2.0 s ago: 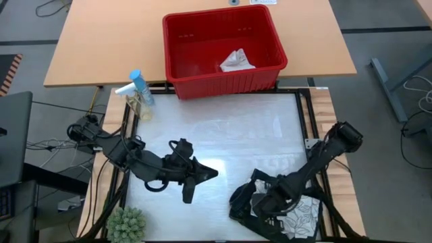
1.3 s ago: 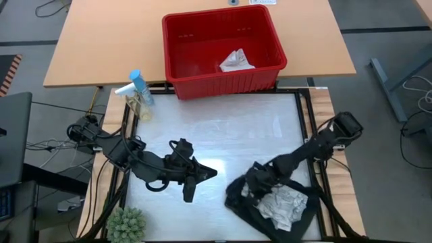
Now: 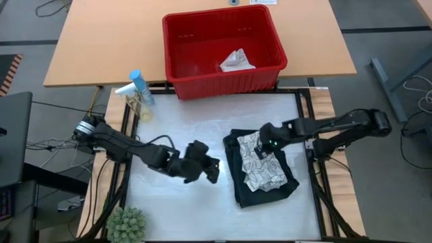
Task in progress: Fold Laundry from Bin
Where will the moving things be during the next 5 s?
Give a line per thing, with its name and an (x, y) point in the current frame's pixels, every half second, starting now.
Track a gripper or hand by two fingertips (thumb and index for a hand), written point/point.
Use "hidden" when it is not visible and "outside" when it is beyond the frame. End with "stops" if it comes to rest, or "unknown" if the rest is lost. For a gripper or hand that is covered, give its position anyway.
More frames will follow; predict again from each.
folded black garment: (259, 169) (259, 169) (261, 171) (261, 171) (281, 189) (287, 202) stops
folded leaf-patterned cloth: (261, 163) (261, 163) (263, 165) (263, 165) (285, 189) (288, 202) stops
robot's left gripper: (219, 160)/(219, 160) (222, 147)/(222, 147) (231, 151)/(231, 151) (239, 152)/(239, 152) (263, 178)/(263, 178) (266, 188)/(266, 188) (259, 175)/(259, 175) (248, 144)/(248, 144) (210, 79)/(210, 79) (203, 62)/(203, 62) (202, 51)/(202, 51)
robot's right gripper: (261, 149)/(261, 149) (265, 172)/(265, 172) (268, 168)/(269, 168) (273, 153)/(274, 152) (279, 153)/(280, 152) (285, 150)/(285, 149) (284, 148)/(285, 148) (275, 127)/(275, 127) (268, 71)/(269, 71) (248, 49)/(248, 49) (244, 54)/(244, 54)

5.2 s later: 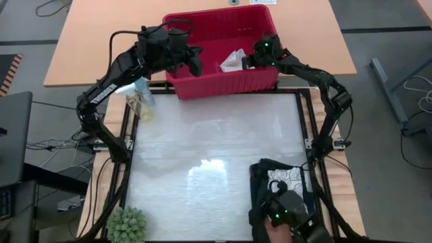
red plastic bin: (224, 51) (225, 55) (226, 59) (226, 63) (225, 65) (224, 67) stops
white cloth: (237, 61) (238, 68) (239, 75) (240, 81) stops
hand on the left: outside outside outside outside outside outside outside (194, 232)/(187, 225) (207, 223)/(198, 215) (232, 221)/(222, 205) (237, 226)/(226, 207)
hand on the right: (266, 219)/(275, 213) outside outside outside outside outside outside (272, 232)/(281, 226) outside outside outside
robot's left gripper: (202, 48)/(202, 48) (206, 51)/(206, 51) (204, 58)/(204, 58) (198, 73)/(198, 73) (205, 86)/(205, 86) (209, 85)/(209, 85) (215, 59)/(215, 59) (214, 44)/(214, 44) (230, 53)/(232, 56) (240, 46)/(243, 49) (240, 69)/(243, 73)
robot's right gripper: (242, 59)/(242, 59) (233, 75)/(234, 75) (230, 85)/(230, 84) (229, 88)/(229, 88) (229, 90)/(229, 90) (228, 87)/(228, 87) (227, 75)/(227, 75) (235, 45)/(235, 45) (247, 27)/(247, 26) (250, 33)/(250, 33) (252, 41)/(252, 41)

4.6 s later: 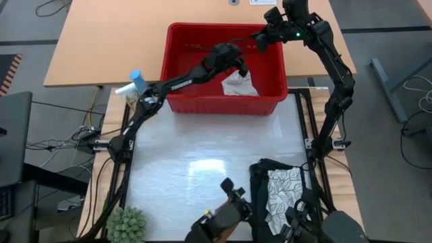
white cloth: (240, 84) (240, 84) (240, 83) (239, 80) (238, 76) (236, 75) (232, 74) (216, 95) (209, 114) (214, 142) (214, 139)
hand on the left: (238, 221)/(227, 203) (237, 227)/(225, 208) (236, 230)/(223, 212) (232, 228)/(221, 213) (228, 226)/(218, 213) outside outside outside outside outside outside
robot's left gripper: (243, 51)/(246, 54) (239, 72)/(243, 76) (234, 80)/(241, 86) (233, 81)/(235, 82) (235, 65)/(235, 65) (231, 43)/(231, 43) (225, 41)/(225, 41) (204, 71)/(204, 71) (189, 95)/(189, 95) (206, 132)/(206, 132) (206, 126)/(206, 126)
robot's right gripper: (250, 36)/(251, 35) (252, 41)/(252, 41) (251, 42)/(252, 42) (251, 43)/(251, 42) (251, 42)/(252, 41) (268, 27)/(269, 27) (276, 24)/(277, 24) (264, 27)/(265, 26) (274, 68)/(274, 66) (283, 122)/(281, 120) (279, 111)/(278, 109)

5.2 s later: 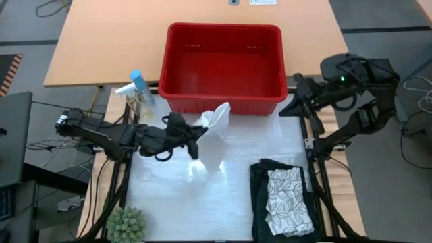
white cloth: (213, 134) (211, 132) (210, 131) (204, 141) (197, 154) (190, 167) (189, 166) (189, 164) (193, 162) (193, 160) (200, 156)
robot's left gripper: (208, 128)/(208, 128) (189, 180)/(189, 180) (194, 132)/(194, 132) (197, 150)/(197, 150) (187, 182)/(187, 182) (176, 191)/(176, 192) (166, 187)/(166, 189) (162, 176)/(162, 177) (169, 170)/(168, 178) (165, 159)/(164, 168) (175, 156)/(174, 164)
robot's right gripper: (279, 119)/(278, 117) (267, 141)/(266, 139) (255, 141)/(255, 139) (255, 147)/(255, 146) (234, 149)/(234, 147) (210, 157)/(209, 155) (200, 152)/(199, 151) (196, 151)/(194, 149) (204, 149)/(198, 142) (204, 154)/(198, 147) (208, 155)/(203, 148)

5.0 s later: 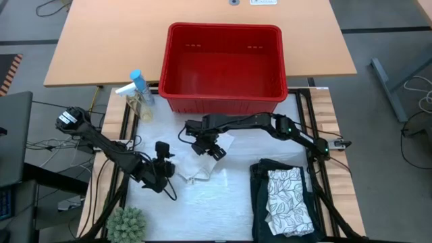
white cloth: (200, 156) (203, 156) (205, 155) (205, 155) (207, 155) (208, 151) (205, 151) (199, 150) (196, 152) (193, 153) (192, 155)
robot's left gripper: (175, 156)/(174, 164) (196, 169)/(196, 178) (196, 163)/(197, 172) (195, 166)/(196, 175) (193, 171)/(194, 173) (196, 168)/(196, 168) (179, 151)/(179, 151) (169, 147)/(169, 147) (167, 148)/(167, 148) (164, 144)/(164, 144) (164, 143)/(164, 143)
robot's right gripper: (208, 155)/(203, 148) (209, 149)/(204, 142) (209, 148)/(204, 141) (210, 148)/(205, 142) (207, 138)/(203, 131) (217, 130)/(214, 125) (222, 140)/(219, 135) (209, 142)/(206, 137) (208, 141)/(205, 135) (202, 142)/(198, 134) (201, 148)/(197, 140)

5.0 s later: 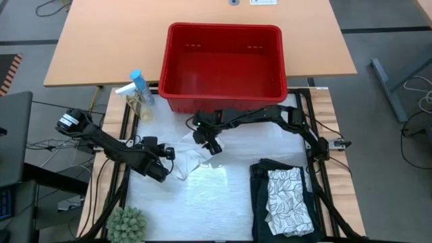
red plastic bin: (223, 68) (223, 68) (223, 68) (223, 68) (223, 68) (223, 68) (223, 65) (224, 59) stops
white cloth: (192, 155) (192, 155) (192, 155) (194, 150) (196, 146) (195, 146) (194, 145) stops
robot's left gripper: (164, 143)/(164, 143) (164, 143)/(164, 143) (165, 143)/(165, 143) (172, 145)/(172, 145) (172, 142)/(172, 142) (164, 144)/(169, 145) (155, 140)/(163, 140) (162, 134)/(168, 135) (188, 152)/(193, 157) (190, 162)/(193, 169) (189, 161)/(192, 169)
robot's right gripper: (201, 148)/(197, 140) (199, 147)/(196, 140) (200, 148)/(198, 142) (200, 139)/(200, 139) (185, 123)/(184, 122) (183, 125)/(182, 120) (180, 115)/(179, 105) (188, 96)/(188, 86) (201, 123)/(199, 113) (209, 143)/(204, 135) (213, 144)/(210, 136)

